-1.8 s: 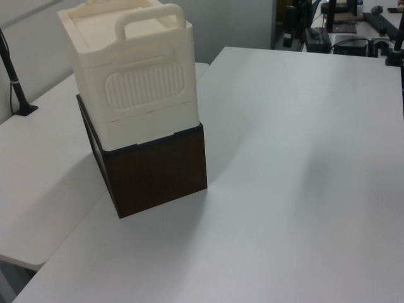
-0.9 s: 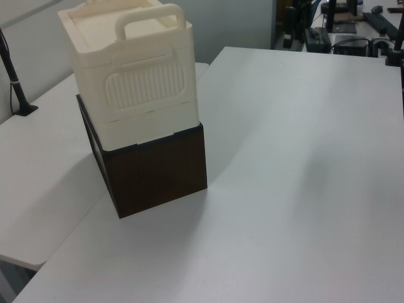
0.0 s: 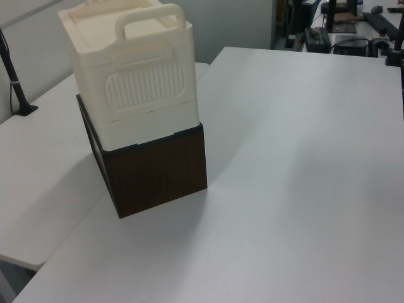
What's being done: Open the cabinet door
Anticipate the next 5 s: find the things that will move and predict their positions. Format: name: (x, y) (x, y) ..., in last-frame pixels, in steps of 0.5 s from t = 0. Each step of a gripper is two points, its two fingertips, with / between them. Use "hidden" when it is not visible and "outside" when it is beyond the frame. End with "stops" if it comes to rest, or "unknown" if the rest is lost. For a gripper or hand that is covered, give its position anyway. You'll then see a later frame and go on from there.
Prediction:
gripper: (285, 39)/(289, 49) (252, 32)/(258, 36) (228, 37)/(234, 41) (207, 61)/(209, 63) (200, 70)/(203, 73) (199, 71)/(203, 75) (195, 73)/(197, 75) (196, 73)/(196, 73) (195, 72)/(196, 73) (194, 72)/(198, 76) (190, 76)/(192, 79)

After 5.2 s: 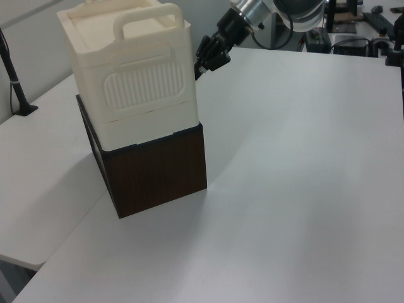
cream plastic cabinet door: hidden hidden (184, 56) (190, 54) (201, 49) (204, 46) (205, 44) (206, 43) (206, 42) (206, 40) (205, 39)
gripper: (190, 77)/(192, 79) (190, 76)/(192, 78) (199, 73)/(201, 75) (210, 67)/(213, 70) (234, 50)/(241, 55) (247, 40)/(253, 44) (251, 34)/(259, 40) (246, 35)/(253, 40) (240, 32)/(243, 38) (244, 30)/(245, 35) (241, 26)/(240, 32)

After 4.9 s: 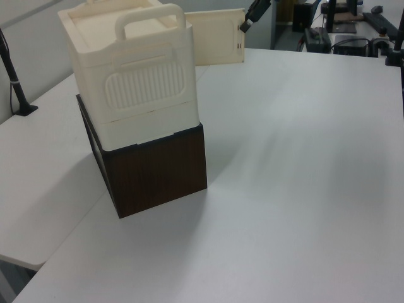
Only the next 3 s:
gripper: (242, 26)/(242, 32) (242, 23)/(239, 29) (242, 18)/(237, 24) (253, 14)/(250, 20) (294, 9)/(294, 17) (325, 6)/(328, 11) (305, 23)/(302, 30)

